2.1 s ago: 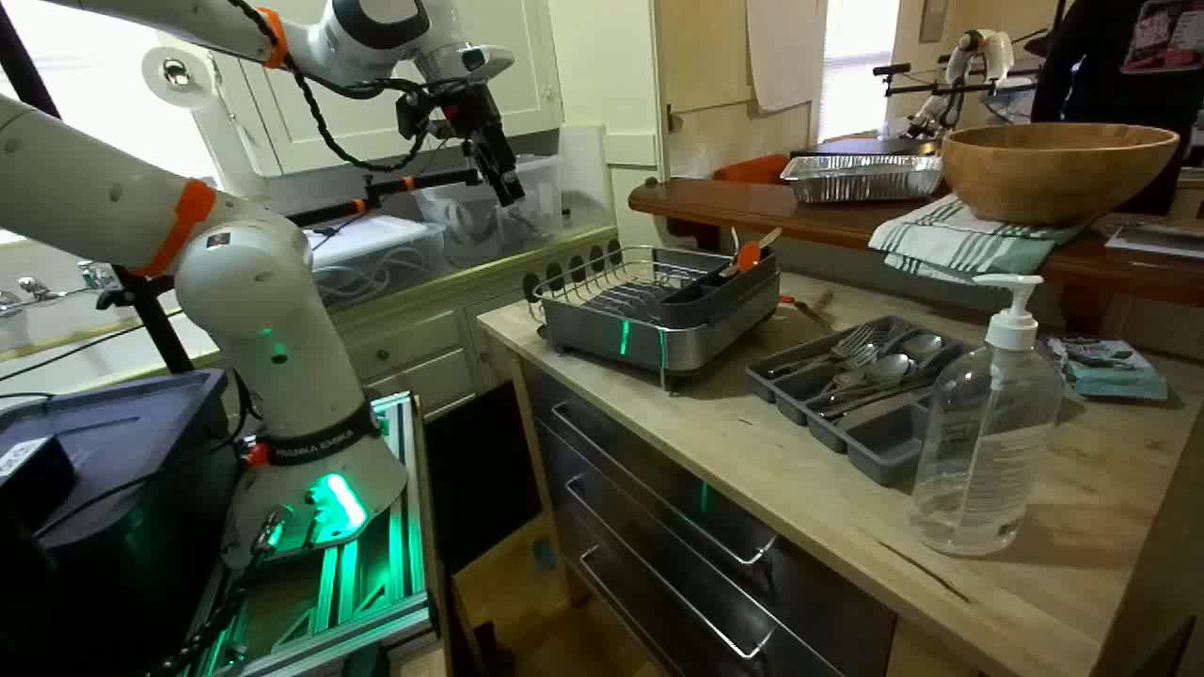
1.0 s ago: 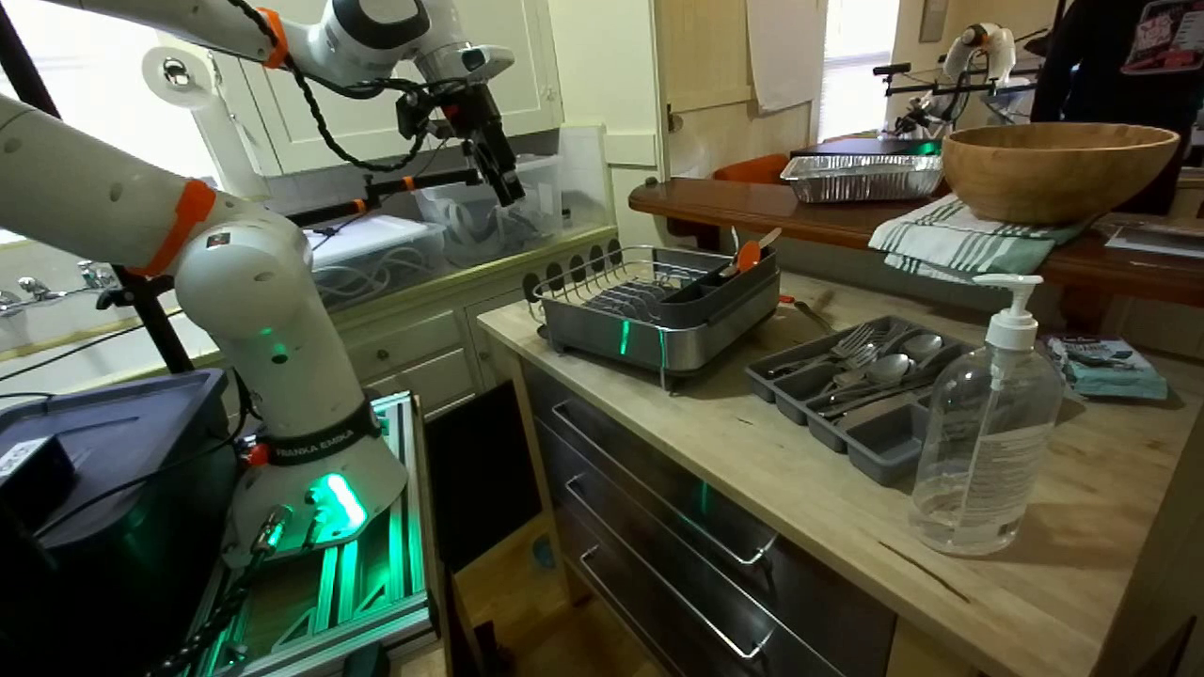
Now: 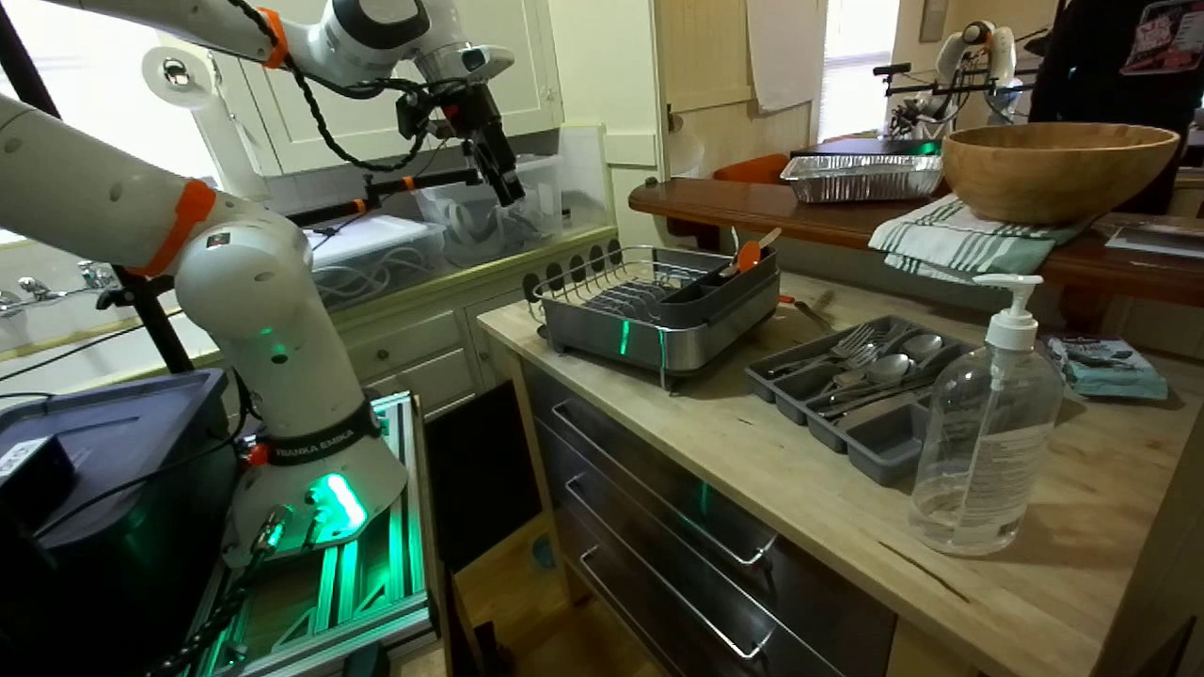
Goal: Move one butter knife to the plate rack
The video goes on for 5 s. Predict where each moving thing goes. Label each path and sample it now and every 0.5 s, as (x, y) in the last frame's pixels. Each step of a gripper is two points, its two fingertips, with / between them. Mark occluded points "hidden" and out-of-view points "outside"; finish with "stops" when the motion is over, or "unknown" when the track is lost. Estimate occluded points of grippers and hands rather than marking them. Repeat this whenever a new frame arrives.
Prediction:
gripper: (522, 199)/(511, 206) (522, 199)/(511, 206) (527, 197)/(518, 204) (583, 207)/(576, 203) (666, 239)/(650, 225) (700, 245)/(680, 230) (715, 252)/(694, 238) (829, 306)/(786, 294) (877, 327)/(828, 316) (873, 349)/(824, 336) (873, 393)/(830, 371)

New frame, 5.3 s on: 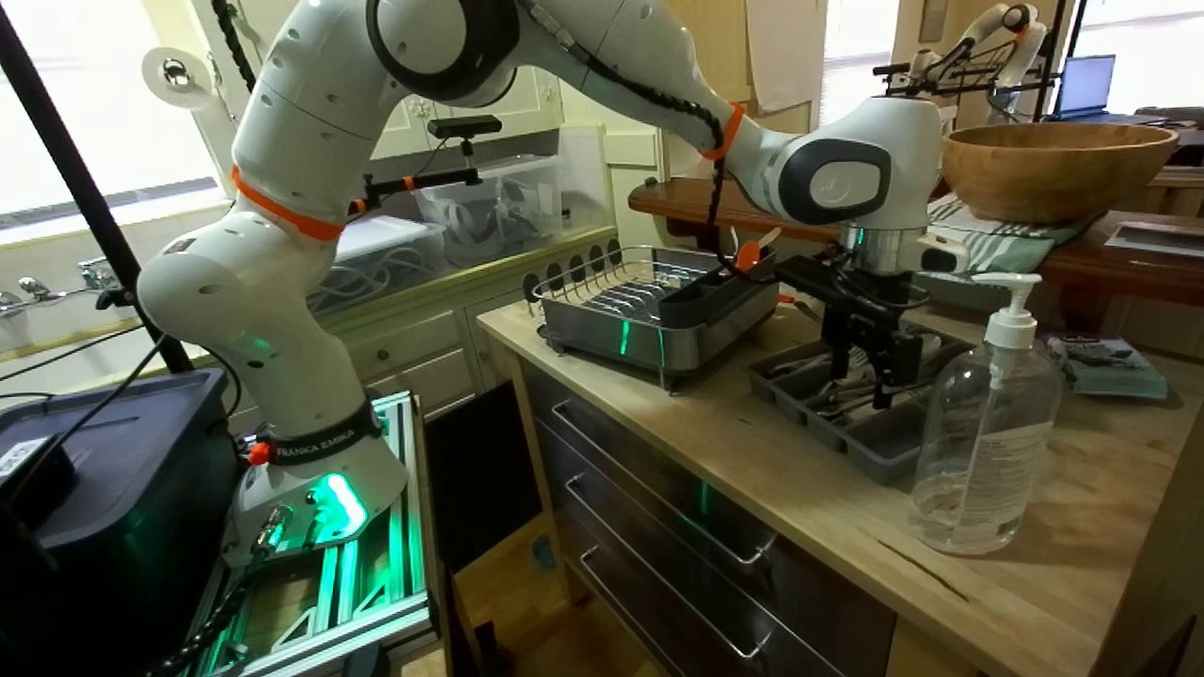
gripper: (881, 408)/(840, 382) (888, 405)/(853, 380) (912, 384)/(876, 361) (921, 378)/(873, 351) (914, 370)/(866, 346) (912, 397)/(865, 370) (915, 403)/(869, 375) (909, 403)/(877, 383) (889, 393)/(881, 389) (896, 390)/(889, 387) (942, 370)/(935, 367)

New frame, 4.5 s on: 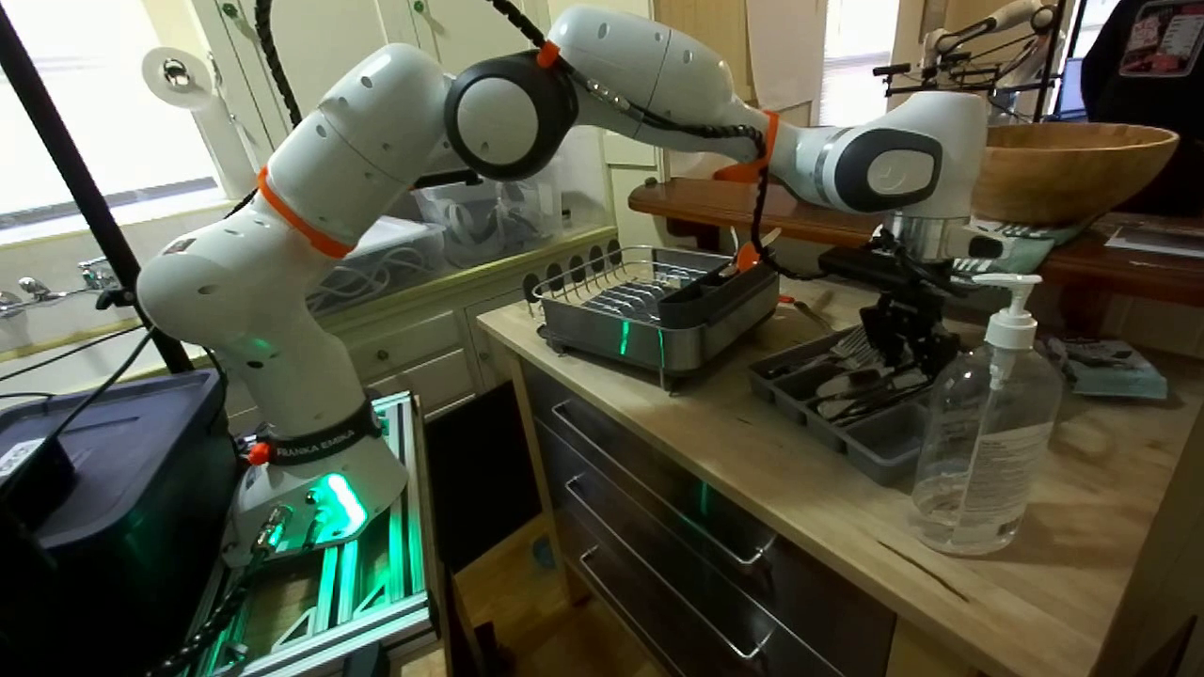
silver butter knife: (892, 372) (890, 381) (891, 385) (894, 390) (898, 394) (901, 397) (901, 397) (901, 396) (906, 390) (962, 422) (1060, 490)
gripper: (898, 389)/(891, 386) (944, 369)/(936, 366) (947, 351)/(938, 349) (926, 358)/(894, 351) (908, 371)/(844, 351) (880, 402)/(829, 371) (892, 412)/(861, 383) (868, 411)/(859, 401) (856, 410)/(855, 409) (894, 383)/(892, 382) (960, 336)/(955, 335)

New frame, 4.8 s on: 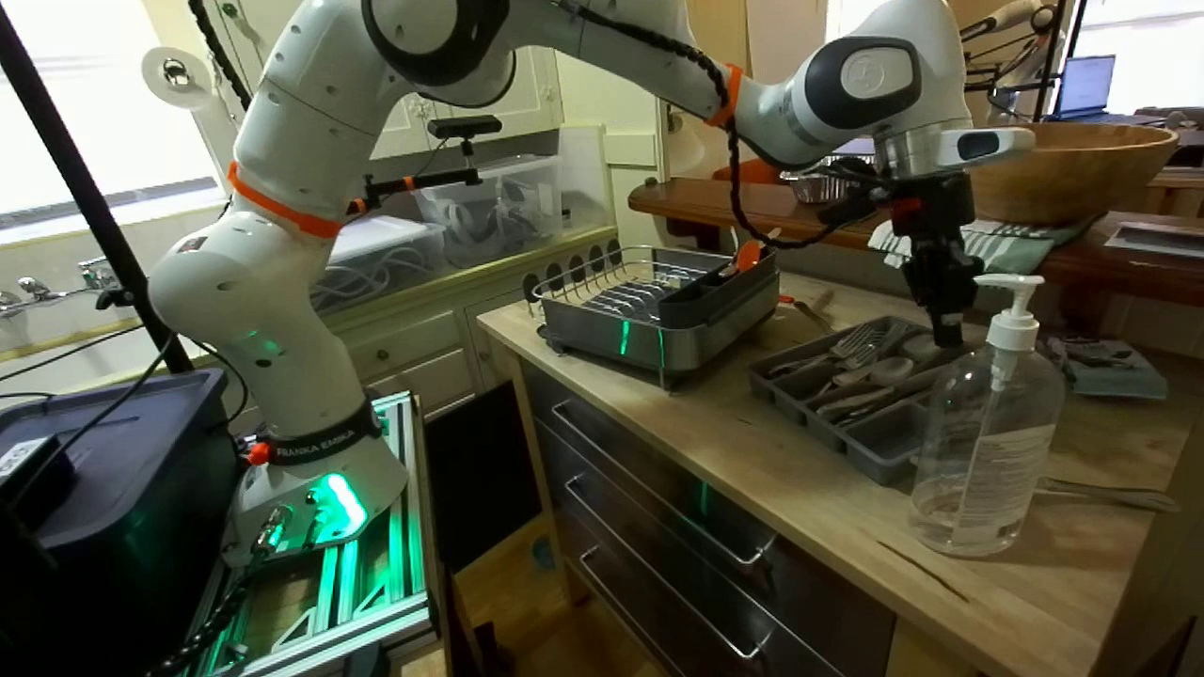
silver butter knife: (897, 395) (897, 395) (897, 395) (897, 395) (897, 395) (897, 395) (897, 395) (897, 395) (896, 394) (894, 388) (927, 367)
gripper: (952, 347)/(948, 346) (939, 334)/(934, 333) (900, 360)/(863, 348) (894, 381)/(838, 356) (883, 388)/(847, 365) (895, 410)/(861, 382) (893, 407)/(862, 381) (881, 395)/(867, 383) (877, 398)/(862, 386) (875, 393)/(864, 384) (927, 370)/(921, 366)

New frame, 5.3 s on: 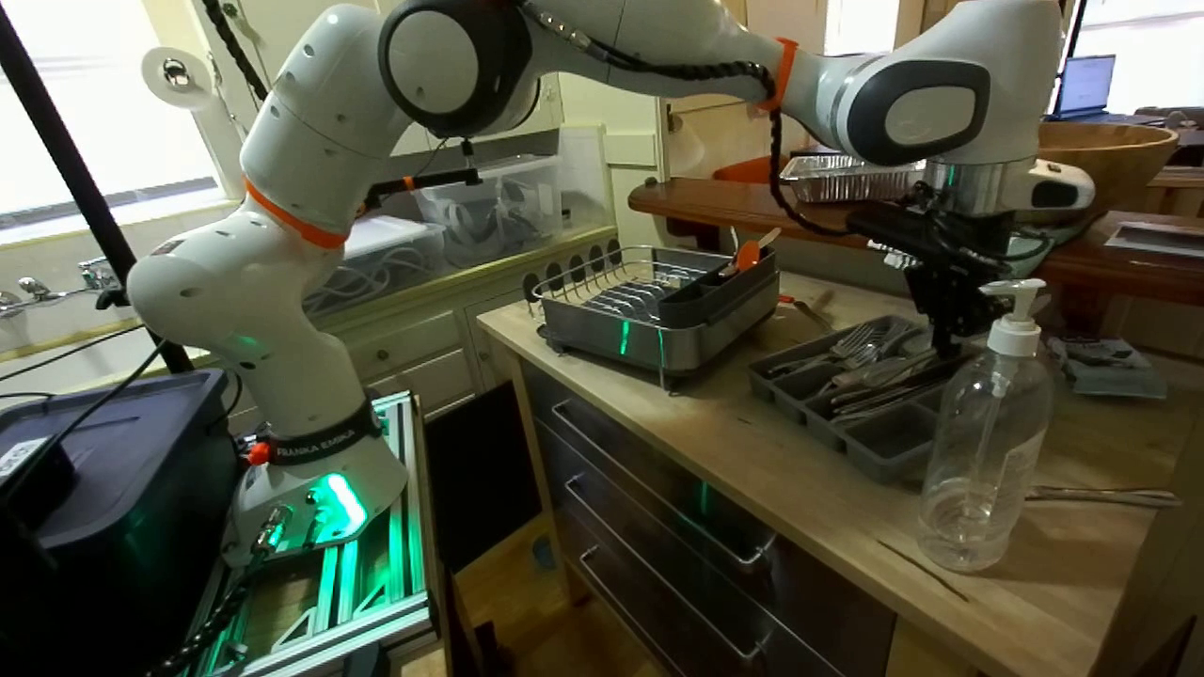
silver butter knife: (944, 355) (948, 295) (922, 231) (881, 210) (873, 162) (827, 134) (775, 135) (737, 168) (728, 213) (727, 237) (730, 249)
gripper: (948, 360)/(942, 356) (969, 315)/(961, 312) (935, 239)/(926, 238) (888, 214)/(880, 213) (891, 178)/(883, 179) (830, 145)/(823, 147) (779, 146)/(772, 147) (729, 176)/(723, 177) (723, 203)/(716, 204) (725, 220)/(719, 219) (723, 251)/(717, 250)

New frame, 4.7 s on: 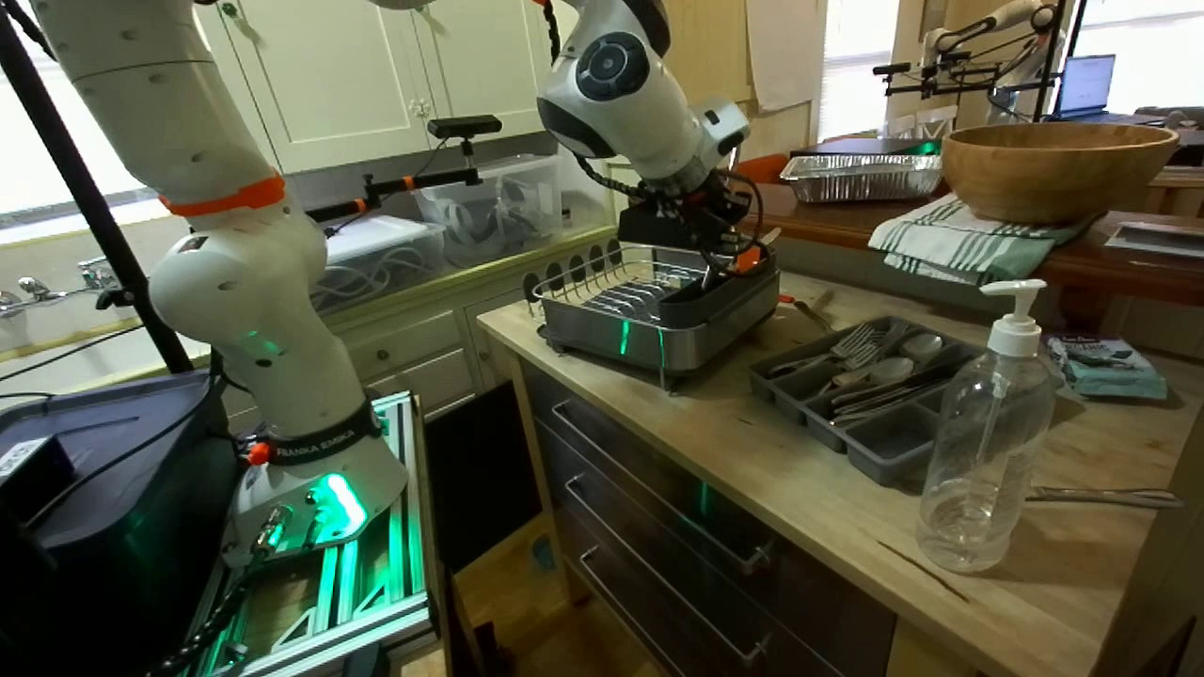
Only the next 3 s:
silver butter knife: (728, 244) (731, 253) (734, 261) (737, 269) stops
gripper: (724, 230)/(718, 229) (719, 278)/(713, 276) (726, 287)/(701, 281) (737, 288)/(712, 279) (757, 241)/(743, 238) (775, 317)/(736, 301) (795, 323)/(744, 303)

